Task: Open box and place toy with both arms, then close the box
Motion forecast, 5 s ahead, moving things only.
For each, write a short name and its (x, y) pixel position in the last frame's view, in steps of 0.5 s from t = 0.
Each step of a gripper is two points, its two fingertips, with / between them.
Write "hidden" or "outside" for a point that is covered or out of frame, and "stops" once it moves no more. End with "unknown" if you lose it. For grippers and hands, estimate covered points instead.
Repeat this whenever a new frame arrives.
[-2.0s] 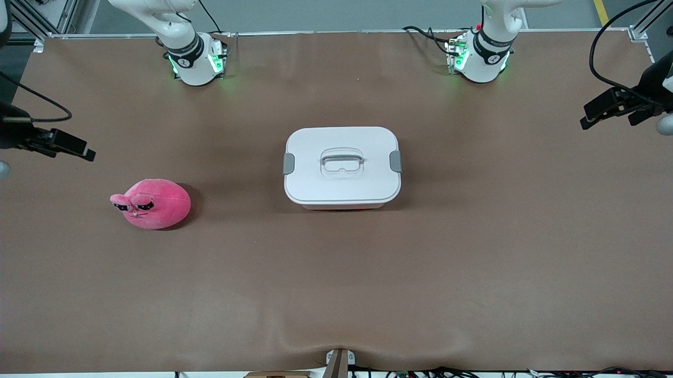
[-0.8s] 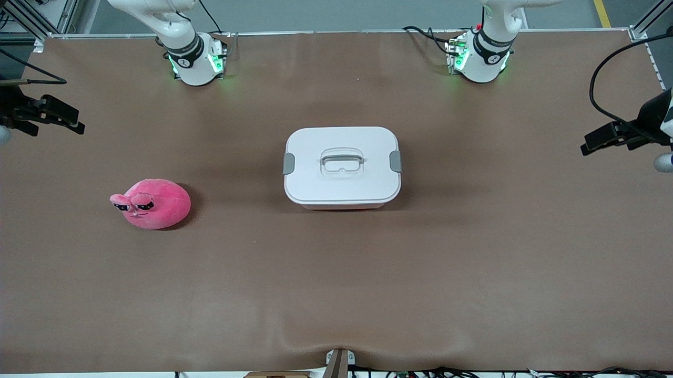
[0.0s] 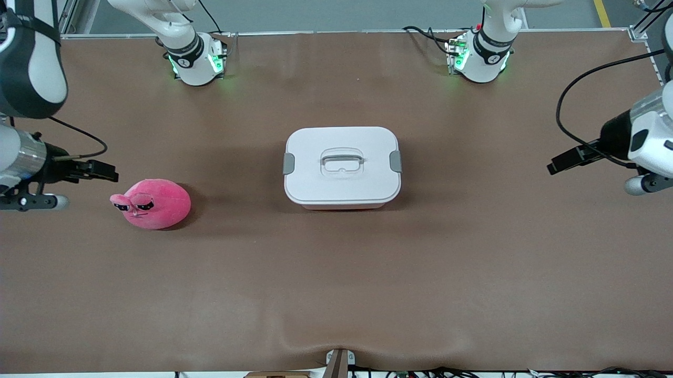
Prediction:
pink plush toy: (154, 204) (154, 204) (154, 204) (154, 204) (154, 204) (154, 204) (155, 201) (155, 200) (146, 217) (144, 222) (143, 227)
robot's left gripper: (552, 171)/(587, 159) (517, 171)/(547, 153) (472, 164)/(499, 139) (446, 164)/(469, 136) (418, 164)/(435, 132) (394, 165)/(406, 132) (370, 167)/(376, 135) (354, 170)/(356, 139) (345, 170)/(345, 139) stops
robot's right gripper: (79, 179)/(115, 178) (98, 187)/(133, 185) (105, 196)/(140, 188) (116, 201)/(148, 187) (128, 205)/(159, 192) (131, 205)/(160, 192) (137, 198)/(157, 187) (142, 193)/(147, 191) (124, 210)/(129, 207) (122, 215)/(125, 210) (123, 221)/(126, 216)

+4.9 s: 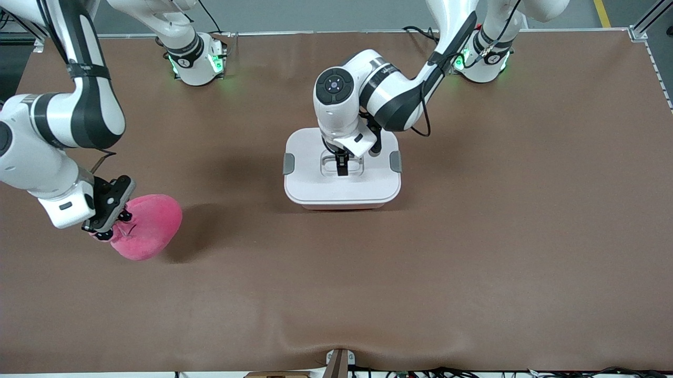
pink plush toy: (143, 226) (143, 231) (145, 232) (148, 234) (147, 237) (184, 220) (226, 185) (258, 166) (285, 153) (297, 155) (347, 172)
white box lid with grey handle: (342, 165) (342, 165) (342, 164) (343, 164) (349, 165) (361, 173) (382, 177) (415, 179) (448, 182) (473, 185) (484, 185)
robot's left gripper: (343, 170)/(341, 141) (343, 166)/(342, 149) (342, 160)/(342, 158) (342, 160)/(341, 158) (348, 160)/(348, 157) (358, 168)/(358, 165) (380, 172)/(380, 169) (419, 173)/(419, 171) (448, 178)/(448, 175) (475, 179)/(475, 177) (489, 181)/(489, 179)
robot's right gripper: (123, 221)/(126, 215) (130, 222)/(131, 217) (130, 222)/(132, 217) (139, 224)/(140, 219) (134, 225)/(134, 219) (180, 201)/(178, 197) (222, 169)/(219, 165) (252, 148)/(250, 144) (295, 139)/(292, 135) (312, 139)/(304, 126) (305, 134)/(292, 108)

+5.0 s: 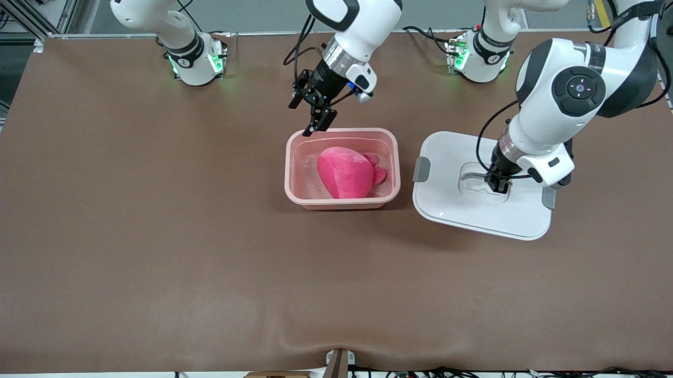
white box lid with grey handle: (485, 185) (482, 185) (466, 179) (449, 173) (429, 167) (397, 163) (379, 161) (364, 162) (349, 160) (344, 160) (343, 162)
robot's left gripper: (488, 181)/(489, 179) (487, 181)/(487, 178) (485, 179)/(486, 176) (462, 171)/(463, 169) (432, 162)/(432, 160) (399, 159)/(399, 157) (381, 157)/(381, 155) (364, 157)/(364, 155) (350, 154)/(350, 152) (345, 155)/(345, 153) (342, 154)/(342, 152)
robot's right gripper: (304, 135)/(291, 109) (262, 166)/(257, 136) (189, 189)/(202, 156) (102, 201)/(132, 170) (72, 192)/(105, 167) (82, 174)/(119, 160) (67, 164)/(103, 154) (65, 144)/(102, 145) (63, 137)/(101, 140) (50, 134)/(88, 139) (49, 135)/(87, 140)

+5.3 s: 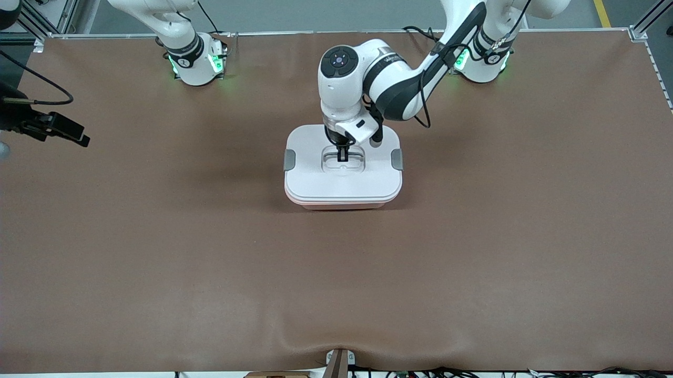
robot's left gripper: (343, 157)/(343, 155) (342, 160)/(342, 158) (341, 162)/(341, 160) (344, 171)/(344, 159) (363, 180)/(364, 151) (384, 187)/(389, 156) (413, 194)/(422, 162) (435, 199)/(448, 167) (477, 207)/(496, 177) (518, 211)/(545, 185) (561, 191)/(596, 171)
robot's right gripper: (48, 137)/(88, 142) (55, 135)/(94, 140) (55, 138)/(93, 143) (43, 132)/(85, 136) (43, 128)/(84, 132) stops

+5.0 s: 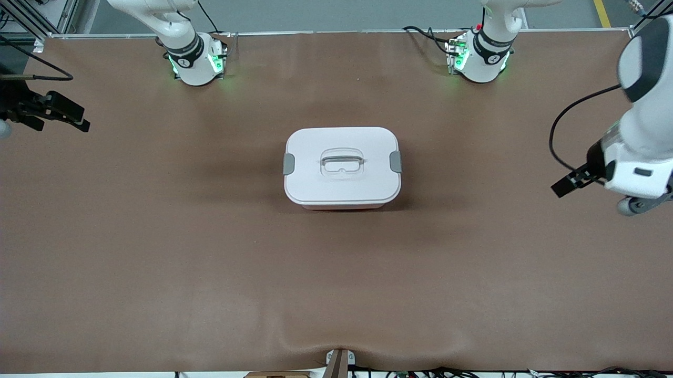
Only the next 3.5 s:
robot's left gripper: (558, 194)/(594, 174) (595, 162)/(634, 150) (603, 123)/(647, 118) (602, 116)/(648, 114) (600, 116)/(645, 115) (590, 118)/(636, 116) (589, 120)/(634, 118) (587, 122)/(632, 120)

